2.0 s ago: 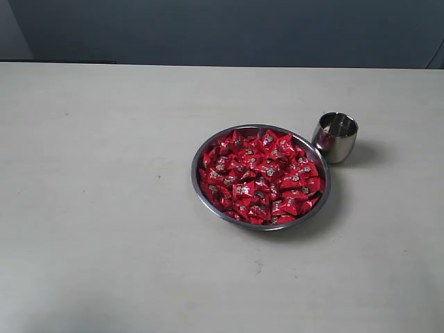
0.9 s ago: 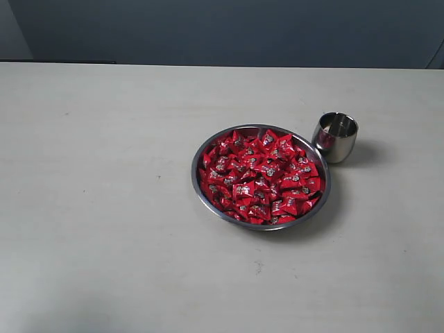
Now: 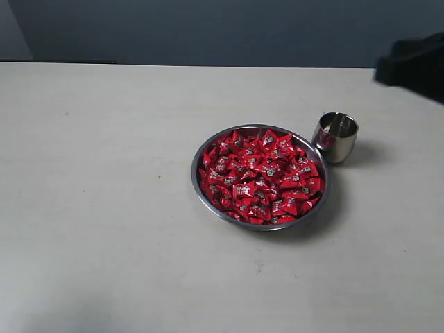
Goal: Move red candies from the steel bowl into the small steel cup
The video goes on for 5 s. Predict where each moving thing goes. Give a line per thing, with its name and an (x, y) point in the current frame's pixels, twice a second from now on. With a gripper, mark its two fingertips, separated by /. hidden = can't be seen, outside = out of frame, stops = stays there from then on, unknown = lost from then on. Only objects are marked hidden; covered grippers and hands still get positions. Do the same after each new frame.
red wrapped candy: (250, 175) (250, 175) (250, 175) (250, 175) (250, 175) (250, 175) (250, 175) (250, 174) (251, 171) (251, 168) (272, 146)
robot's right gripper: (408, 42)/(408, 42) (295, 158)/(295, 158) (274, 148)/(274, 148) (267, 154)/(267, 154) (257, 175)/(277, 165) (258, 172)/(276, 159) (256, 177)/(262, 164) (253, 175)/(262, 159) (254, 188)/(263, 173) (257, 186)/(263, 176) (255, 141)/(263, 133)

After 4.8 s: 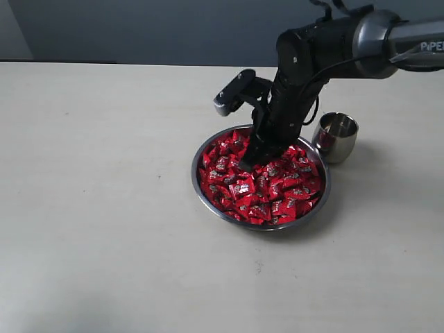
red wrapped candy: (252, 166) (301, 117) (350, 92) (345, 102) (343, 107) (343, 109) hidden hidden hidden hidden hidden
robot's right gripper: (256, 165)/(263, 156) (279, 112)/(290, 105) (335, 93)/(348, 88) (330, 103)/(343, 99) (330, 106)/(343, 102) (328, 109)/(347, 103) (323, 113)/(343, 109) (257, 137)/(275, 131) (237, 178)/(256, 173) (233, 190)/(251, 184) (227, 198)/(245, 193)

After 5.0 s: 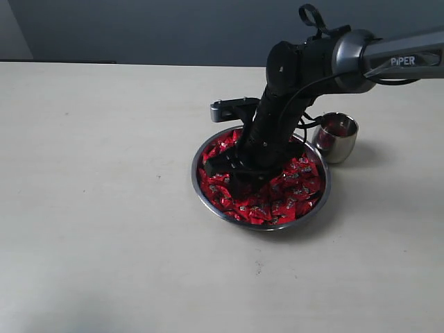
red wrapped candy: (242, 191) hidden hidden hidden (337, 90) (343, 101) (341, 113) hidden hidden hidden hidden
robot's right gripper: (227, 198)/(245, 193) (230, 194)/(238, 192) (237, 175)/(245, 172) (266, 141)/(274, 137) (319, 96)/(328, 93) (342, 99)/(351, 97) (336, 114)/(344, 112) (329, 114)/(350, 110) (297, 108)/(317, 108) (277, 138)/(296, 137) (292, 165)/(312, 163)

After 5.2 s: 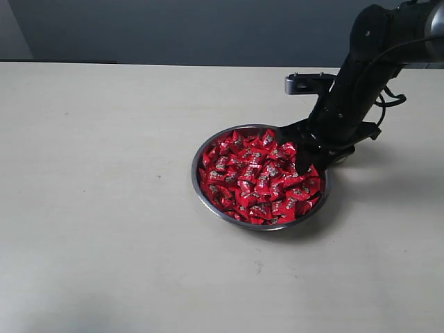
red wrapped candy: (293, 179) (293, 180) (293, 180) (293, 181) (292, 181) (292, 181) (295, 159) (311, 114) (343, 97) (338, 113) (337, 114)
robot's right gripper: (293, 172)/(312, 170) (286, 177)/(305, 177) (283, 176)/(302, 176) (281, 175)/(300, 175) (279, 181)/(298, 182) (288, 182)/(290, 182) (288, 163)/(288, 163) (312, 103)/(313, 103) (342, 100)/(342, 100) (339, 112)/(340, 112) (329, 114)/(349, 109)

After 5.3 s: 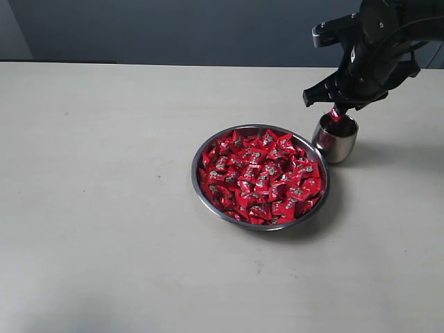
robot's right gripper: (335, 112)/(354, 107) (336, 111)/(355, 106) (336, 111)/(355, 106) (326, 94)/(346, 91) (273, 107)/(289, 106) (255, 146)/(277, 139) (261, 147)/(282, 138) (260, 156)/(281, 147) (259, 156)/(280, 148) (258, 156)/(279, 148) (259, 165)/(279, 157)

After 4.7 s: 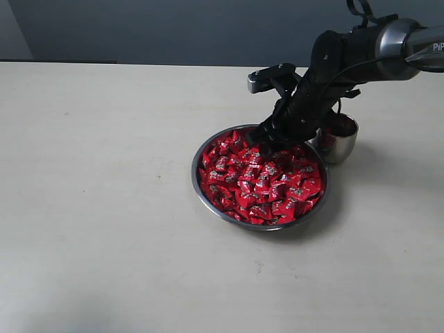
red wrapped candy: (276, 154) (275, 159) hidden hidden hidden hidden hidden hidden hidden (339, 131) (339, 131)
robot's right gripper: (258, 156)/(279, 148) (259, 165)/(279, 158) (265, 163)/(273, 160) (265, 144)/(273, 141) (271, 116)/(280, 113) (284, 74)/(295, 71) (357, 62)/(369, 60) (337, 110)/(347, 110) (331, 114)/(341, 114) (322, 113)/(344, 113) (276, 91)/(296, 94)

